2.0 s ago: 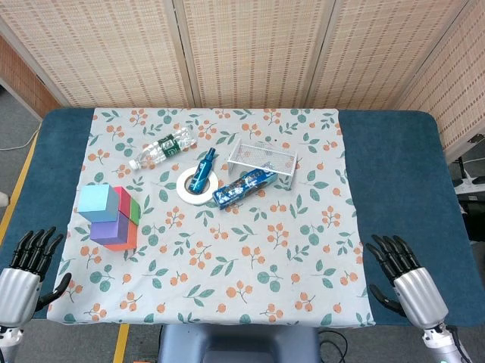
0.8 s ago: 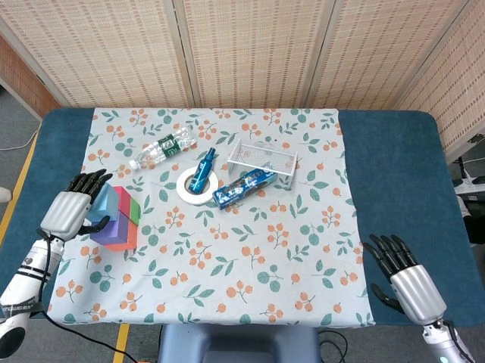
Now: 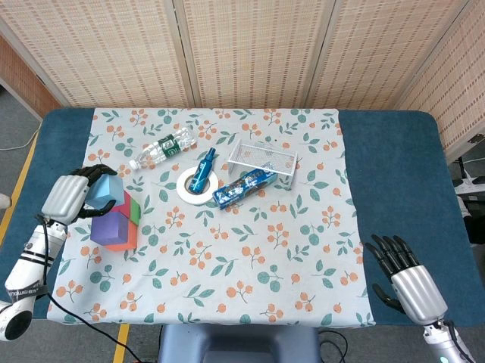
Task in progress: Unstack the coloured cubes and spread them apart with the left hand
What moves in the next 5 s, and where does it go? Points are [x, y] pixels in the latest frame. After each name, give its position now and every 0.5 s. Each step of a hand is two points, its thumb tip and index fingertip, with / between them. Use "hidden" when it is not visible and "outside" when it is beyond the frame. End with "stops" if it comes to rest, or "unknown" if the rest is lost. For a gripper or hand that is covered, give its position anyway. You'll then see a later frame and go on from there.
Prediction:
light blue cube: [105, 191] [164, 218] [199, 230] [210, 232] stops
purple cube: [109, 228] [109, 228] [109, 228] [109, 228] [109, 228] [109, 228] [108, 229] [104, 230] [102, 233] [96, 237] [94, 242]
left robot hand: [114, 201]/[117, 173] [171, 230]/[180, 203] [204, 242]/[218, 209] [206, 244]/[221, 205] [158, 249]/[171, 207] [129, 251]/[140, 213] [119, 250]/[129, 218] [114, 250]/[122, 221] [110, 253]/[118, 223] [101, 251]/[106, 221] [102, 253]/[105, 231]

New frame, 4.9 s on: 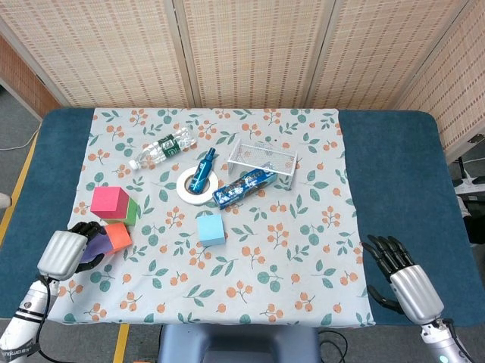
purple cube: [94, 244] [95, 231] [152, 237] [200, 278] [208, 275] stops
pink cube: [110, 203] [110, 203] [110, 203] [110, 203] [110, 203] [110, 203] [110, 203] [110, 203] [112, 202] [124, 187] [152, 186]
left robot hand: [102, 256]/[105, 231] [103, 244]/[102, 229] [158, 251]/[160, 236] [203, 292]/[208, 278] [209, 284]/[232, 252] [199, 278]/[221, 243] [136, 223]/[145, 182] [120, 217]/[127, 177] [119, 213]/[125, 180] [132, 198]/[135, 171] [159, 196]/[164, 170]

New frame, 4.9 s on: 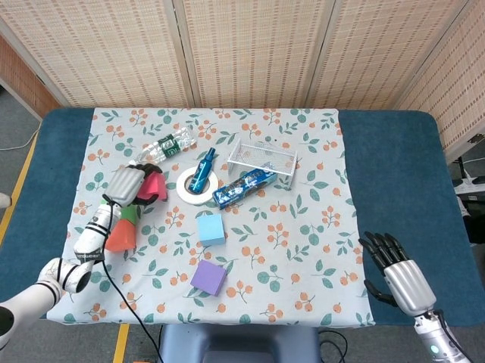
pink cube: [150, 186] [161, 184] [167, 182] stops
orange cube: [119, 235] [119, 235] [119, 235] [119, 235] [119, 235] [119, 235] [137, 235] [153, 230] [153, 230] [152, 234] [151, 237]
left robot hand: [157, 196]/[161, 172] [167, 195]/[173, 164] [171, 206]/[181, 170] [144, 235]/[155, 197] [95, 255]/[101, 214] [91, 266]/[97, 232] [117, 268]/[127, 237] [132, 258]/[145, 222] [151, 253]/[168, 219] [154, 248]/[169, 213] [153, 248]/[164, 221]
right robot hand: [365, 281]/[360, 240] [364, 283]/[358, 243] [363, 287]/[355, 247] stops

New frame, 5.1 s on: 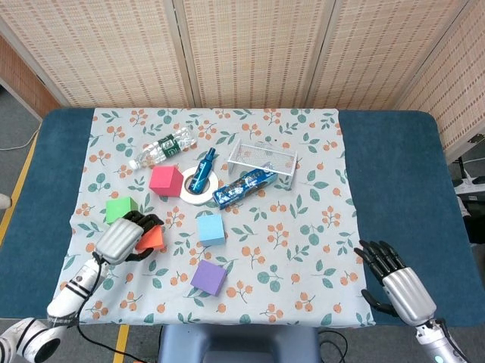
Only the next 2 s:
orange cube: [150, 237] [108, 256] [102, 262] [101, 256] [101, 256]
left robot hand: [152, 249]/[163, 223] [111, 266]/[119, 237] [105, 271]/[111, 244] [100, 274]/[106, 234] [72, 282]/[71, 240]

